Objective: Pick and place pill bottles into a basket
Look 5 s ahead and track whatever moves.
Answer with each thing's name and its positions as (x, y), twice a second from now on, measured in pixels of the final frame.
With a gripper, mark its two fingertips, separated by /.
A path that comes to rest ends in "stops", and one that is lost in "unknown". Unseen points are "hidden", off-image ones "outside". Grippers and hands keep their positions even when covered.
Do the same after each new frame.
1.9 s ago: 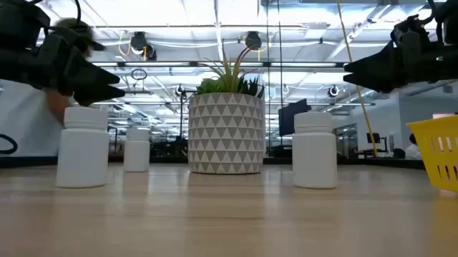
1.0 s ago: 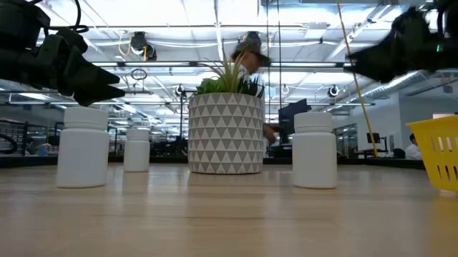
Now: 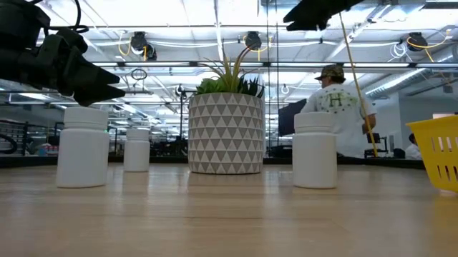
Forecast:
robot's left gripper: (127, 94)/(121, 81) (127, 94)/(121, 81) (127, 94)/(121, 81) (127, 94)/(121, 81) (127, 94)/(121, 81) (127, 94)/(121, 80) (130, 77)/(124, 59) stops
robot's right gripper: (281, 21)/(285, 30) (264, 79)/(270, 83) (252, 85)/(257, 89) (255, 97)/(256, 102) (261, 106)/(260, 109) (248, 115)/(251, 118) (237, 117)/(241, 120) (238, 129)/(242, 130) (234, 143)/(238, 143) (239, 148)/(243, 147) (241, 149)/(245, 148)

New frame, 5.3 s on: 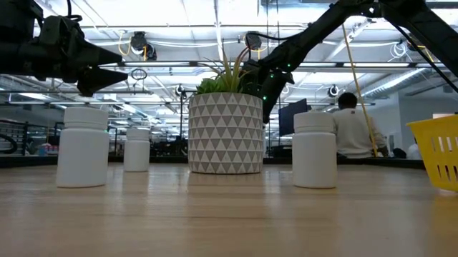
white pill bottle: hidden hidden hidden hidden hidden hidden hidden hidden (267, 106) (279, 89) (299, 55)
robot's left gripper: (130, 77)/(124, 60) (129, 79)/(123, 62) (129, 80)/(123, 63) (129, 80)/(123, 63) (129, 80)/(123, 62) (129, 83)/(123, 65) (127, 91)/(122, 75) (126, 94)/(121, 79) (124, 102)/(119, 86) stops
robot's right gripper: (241, 142)/(245, 141) (241, 142)/(245, 142) (242, 143)/(246, 142) (241, 142)/(245, 141) (241, 142)/(244, 141) (245, 143)/(247, 143) (247, 136)/(249, 136) (257, 118)/(259, 119) (260, 95)/(262, 98) (274, 75)/(276, 79) (293, 47)/(292, 55)

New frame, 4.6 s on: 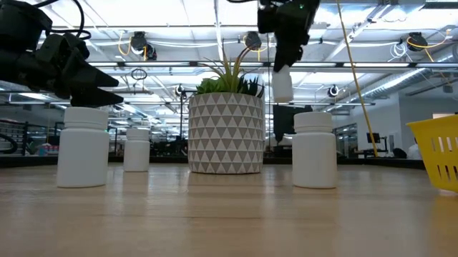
white pill bottle: (282, 84) (304, 48) (333, 19) (389, 11) (437, 19) hidden hidden hidden hidden hidden hidden
robot's right gripper: (277, 69)/(278, 75) (298, 41)/(297, 51) outside/(318, 12) outside outside/(420, 12) outside outside outside outside outside outside

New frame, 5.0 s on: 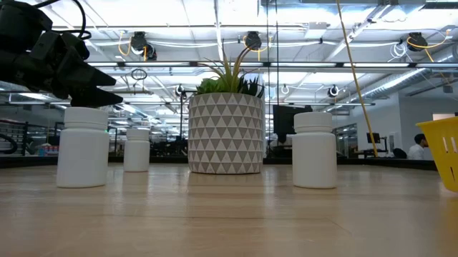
robot's left gripper: (123, 101)/(117, 84) (123, 101)/(116, 84) (123, 101)/(116, 83) (123, 101)/(115, 82) (121, 99)/(111, 80) (119, 97)/(106, 77) (117, 96)/(101, 75) stops
robot's right gripper: outside outside outside outside (345, 77)/(338, 80) (308, 106)/(303, 109) (305, 118)/(299, 119) (309, 133)/(304, 133) (305, 130)/(300, 131) (310, 132)/(303, 133) (282, 105)/(289, 106)

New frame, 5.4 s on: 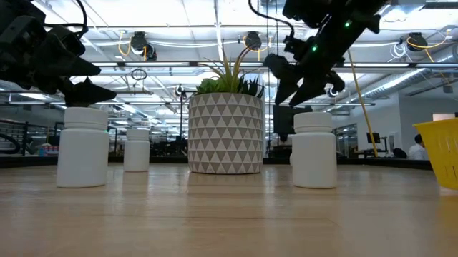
robot's left gripper: (116, 96)/(101, 74) (112, 92)/(92, 65) (113, 90)/(91, 66) (114, 91)/(92, 68) stops
robot's right gripper: (277, 102)/(289, 105) (282, 100)/(280, 103) (296, 88)/(284, 81) (309, 106)/(296, 97) (319, 112)/(304, 104) (319, 130)/(304, 125) (311, 126)/(289, 115) (314, 143)/(289, 133) (317, 151)/(292, 142) (312, 154)/(289, 145) (315, 163)/(291, 155)

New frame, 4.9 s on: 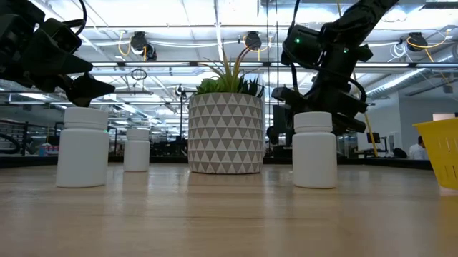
white pill bottle: hidden hidden (302, 160) (308, 160) (314, 160) (310, 161) (308, 160) (301, 148) (294, 119) (308, 53) (328, 7)
robot's right gripper: (313, 156)/(289, 147) (311, 165)/(287, 157) (318, 166)/(292, 158) (324, 167)/(297, 159) (329, 168)/(301, 160) (332, 169)/(304, 160) (323, 166)/(302, 159) (323, 167)/(306, 161) (300, 125)/(285, 114) (313, 58)/(302, 43) outside

